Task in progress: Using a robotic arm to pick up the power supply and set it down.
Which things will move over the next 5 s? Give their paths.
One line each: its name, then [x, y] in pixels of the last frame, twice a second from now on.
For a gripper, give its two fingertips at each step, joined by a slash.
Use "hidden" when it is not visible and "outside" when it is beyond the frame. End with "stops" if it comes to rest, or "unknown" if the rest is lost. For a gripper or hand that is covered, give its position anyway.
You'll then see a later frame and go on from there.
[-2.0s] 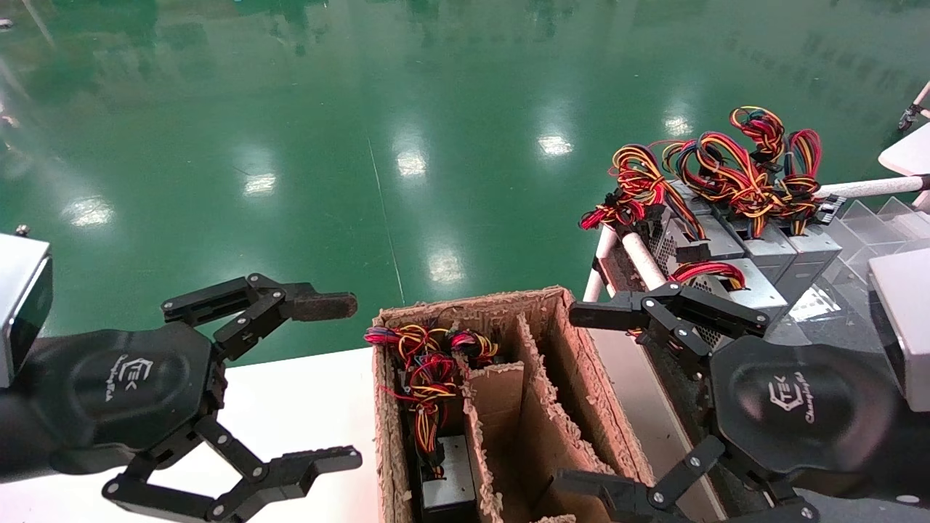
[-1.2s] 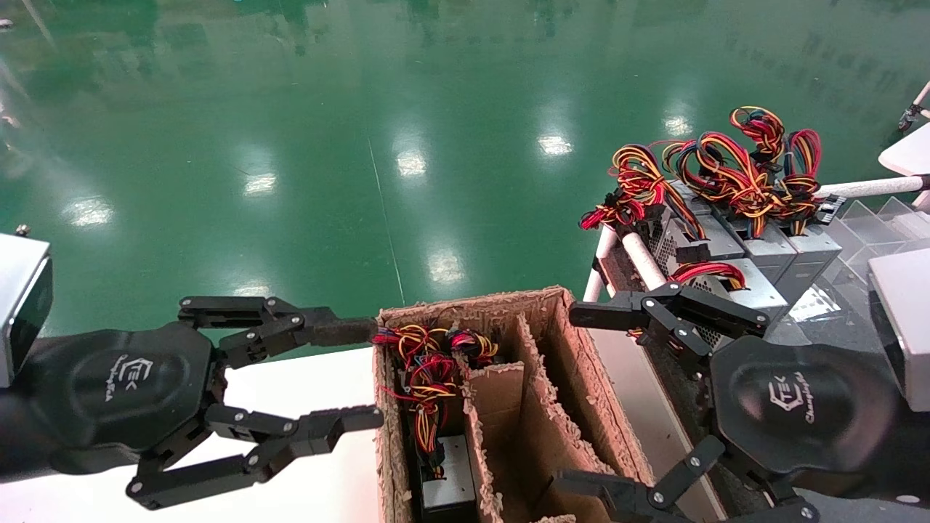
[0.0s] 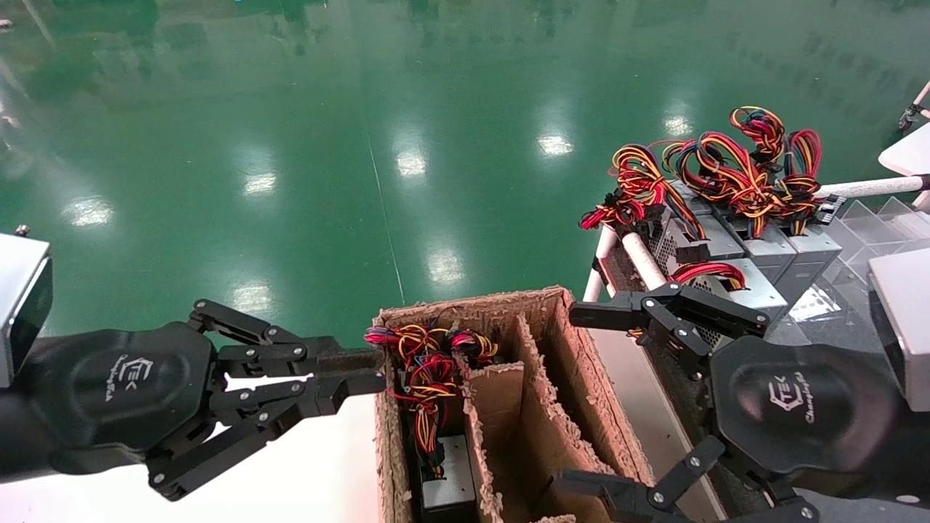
robot's left gripper: [385, 378]/[385, 366] [382, 398]/[382, 347] [369, 434]/[370, 320] [354, 458]/[358, 305] stops
robot's right gripper: [561, 476]/[569, 345] [559, 473]/[568, 343] [542, 430]/[559, 330] [479, 408]/[502, 340] [442, 414]/[466, 352] [399, 425]/[427, 366] [412, 420]/[439, 365] [415, 430]/[439, 378] [409, 433]/[428, 393] [408, 427]/[416, 411] [408, 406]/[411, 400]

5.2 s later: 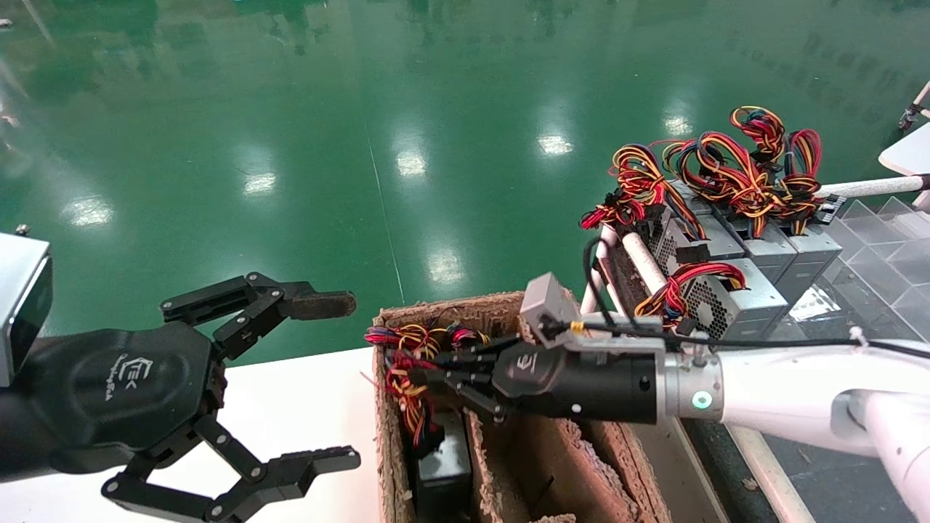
grey power supply with coloured cables: [437, 450] [457, 370] [495, 262] [631, 164] [809, 190] [882, 294] [853, 377] [836, 301] [825, 303] [813, 304] [806, 302]
robot's right gripper: [410, 381]/[412, 376] [444, 278]/[447, 273] [512, 120]/[514, 114] outside outside outside outside [929, 206]/outside [895, 209]/[900, 206] [862, 189]/[867, 186] [817, 177]/[821, 174]

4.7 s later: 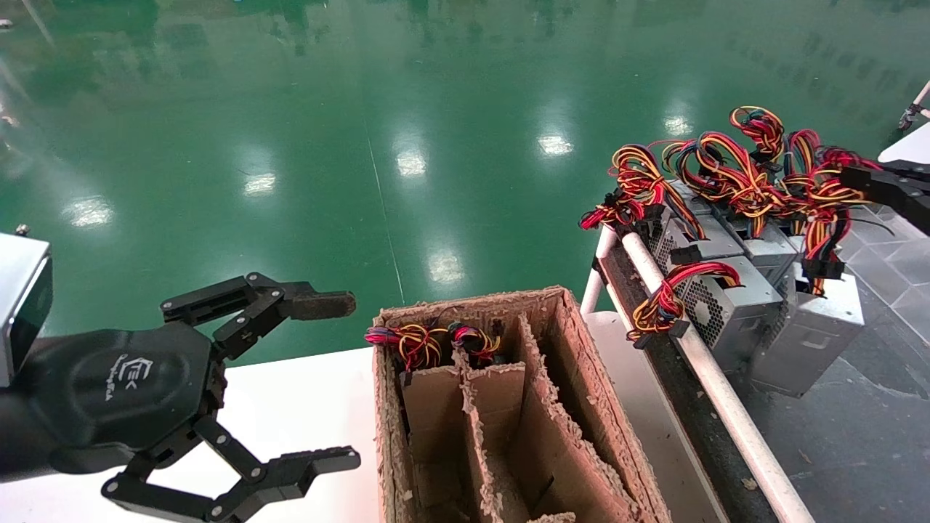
grey power supply with coloured cables: [809, 305] [804, 300] [799, 295] stops
robot's right gripper: [845, 183]/[849, 179] [810, 176]/[814, 173] [805, 188]/[812, 182] [788, 170]/[808, 152] [724, 208]/[753, 166] [664, 268]/[690, 204] [609, 350]/[627, 261] [564, 465]/[573, 338] [557, 490]/[564, 352] [560, 480]/[567, 347] [561, 477]/[568, 345]

